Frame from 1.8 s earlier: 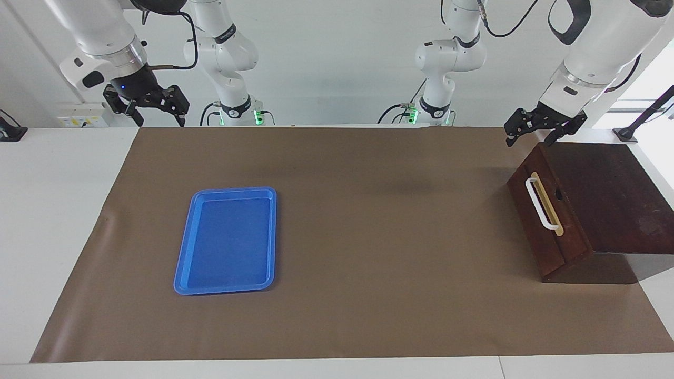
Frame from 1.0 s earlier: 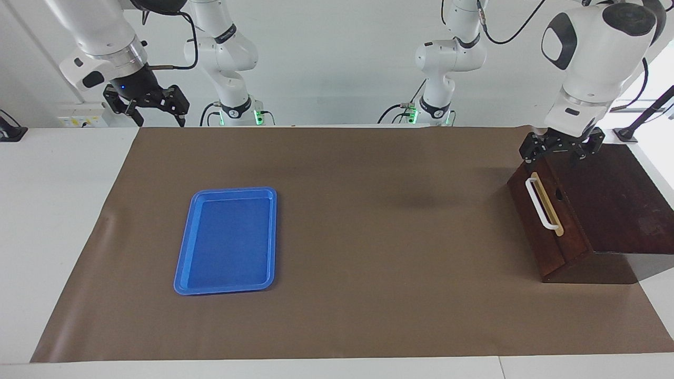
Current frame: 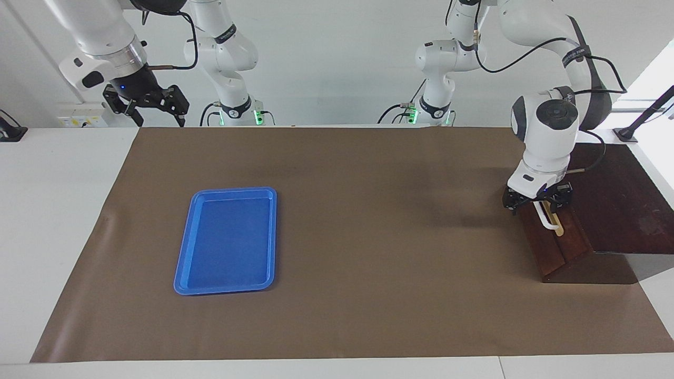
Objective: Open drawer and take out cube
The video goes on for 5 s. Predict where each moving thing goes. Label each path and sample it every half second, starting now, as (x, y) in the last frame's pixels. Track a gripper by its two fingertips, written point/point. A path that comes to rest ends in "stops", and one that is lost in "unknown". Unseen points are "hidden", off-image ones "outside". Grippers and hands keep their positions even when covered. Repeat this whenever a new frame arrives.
yellow cube: hidden hidden hidden (527, 197) (523, 197) (523, 197) (523, 197) (523, 197) (523, 197) (522, 198) (515, 188)
wooden drawer with white handle: (575, 205) (572, 205) (548, 206) (530, 206) stops
robot's left gripper: (517, 212)/(553, 210) (508, 217)/(541, 213) (471, 220)/(502, 214) (460, 220)/(492, 213) (457, 218)/(488, 211) (481, 207)/(512, 194) (551, 192)/(566, 170) (534, 203)/(539, 179) (536, 209)/(537, 185) (533, 209)/(532, 193) (547, 202)/(547, 186)
robot's right gripper: (143, 124)/(182, 124) (142, 124)/(181, 124) (142, 123)/(180, 124) (142, 123)/(180, 124) (142, 124)/(181, 124) (142, 124)/(181, 124) (142, 124)/(181, 124) (142, 124)/(181, 124) (143, 124)/(182, 124) (149, 124)/(188, 123) (160, 130)/(199, 122)

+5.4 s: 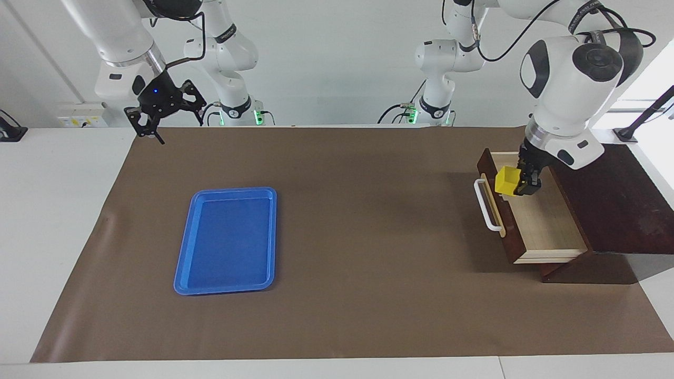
yellow cube: (509, 180) (450, 182) (422, 179) (407, 177) (396, 177) (392, 177) (392, 177) (392, 177) (390, 176) stops
robot's left gripper: (520, 192)/(520, 176) (465, 192)/(460, 175) (429, 188)/(423, 172) (423, 185)/(417, 170) (409, 187)/(403, 172) (405, 186)/(399, 171) (405, 186)/(399, 171) (405, 186)/(400, 171) (405, 186)/(399, 171) (402, 185)/(396, 170) (399, 184)/(394, 169)
robot's right gripper: (164, 141)/(200, 123) (208, 142)/(231, 116) (256, 143)/(264, 115) (288, 160)/(290, 132) (337, 163)/(332, 138) (366, 165)/(359, 142) (374, 167)/(367, 144) (378, 165)/(371, 141) (380, 168)/(374, 143) (382, 176)/(376, 151) (381, 179)/(373, 155)

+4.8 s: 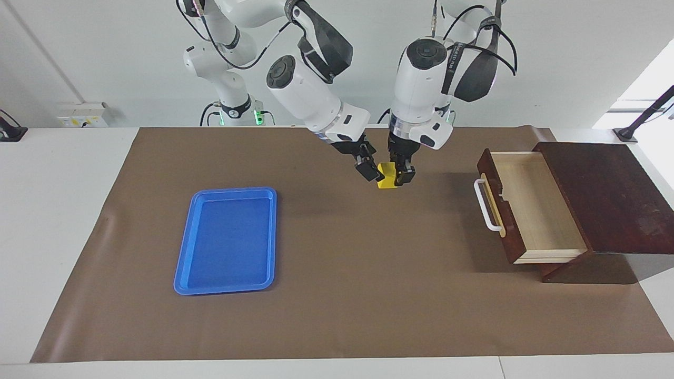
yellow cube: (388, 175) (386, 172) (385, 171) (385, 170) (385, 169) (385, 167) (385, 165) (387, 163) (388, 161) (376, 163) (335, 178)
robot's left gripper: (400, 184)/(395, 170) (398, 181)/(394, 166) (397, 180)/(393, 166) (397, 180)/(393, 166) (397, 179)/(393, 164) (397, 176)/(393, 161) (397, 175)/(393, 160) (398, 173)/(394, 159) (424, 179)/(414, 154) (471, 194)/(458, 168) (481, 207)/(470, 182)
robot's right gripper: (382, 178)/(374, 154) (383, 178)/(375, 153) (382, 179)/(376, 153) (385, 176)/(378, 151) (388, 174)/(381, 150) (390, 173)/(385, 154) (390, 171)/(386, 157) (391, 170)/(387, 155) (392, 166)/(387, 152) (382, 167)/(378, 153) (339, 184)/(337, 168)

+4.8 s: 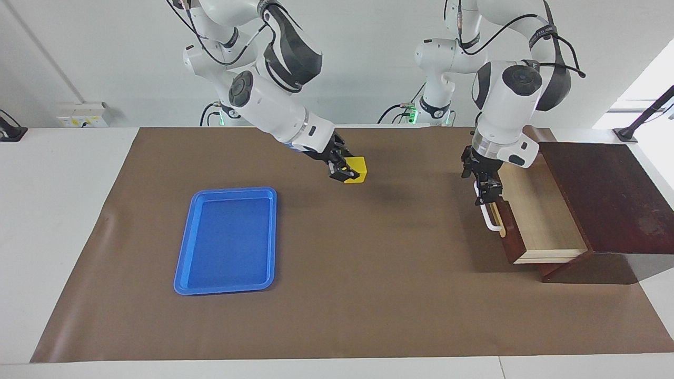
yellow cube: (355, 169) (294, 195) (247, 212) (235, 215) (241, 218) stops
wooden drawer with white handle: (527, 206) (527, 206) (544, 204) (575, 204) stops
robot's left gripper: (480, 203)/(467, 178) (502, 209)/(493, 184) (522, 208)/(512, 183) (558, 203)/(547, 178) (554, 186)/(555, 161) (506, 141)/(530, 126) (497, 135)/(526, 127) (494, 144)/(524, 137) (496, 145)/(528, 141) stops
robot's right gripper: (356, 177)/(352, 161) (292, 204)/(294, 187) (246, 220)/(250, 203) (234, 222)/(239, 207) (243, 225)/(247, 210) (247, 224)/(250, 210) (247, 224)/(250, 209) (245, 228)/(249, 204) (239, 225)/(249, 198) (214, 220)/(233, 192) (185, 184)/(214, 161)

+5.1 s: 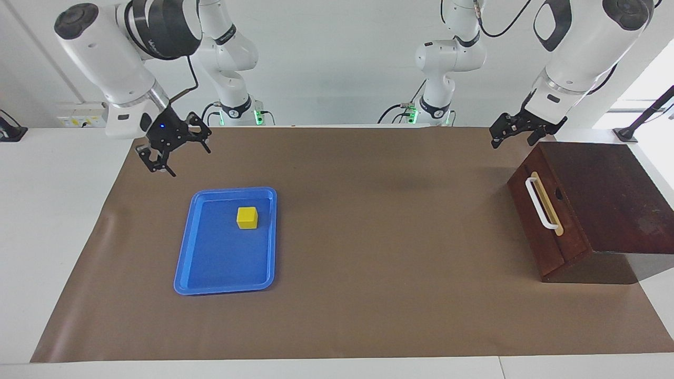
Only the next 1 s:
robot's right gripper: (175, 173)/(207, 152) (140, 125)/(180, 115) (137, 110)/(176, 108)

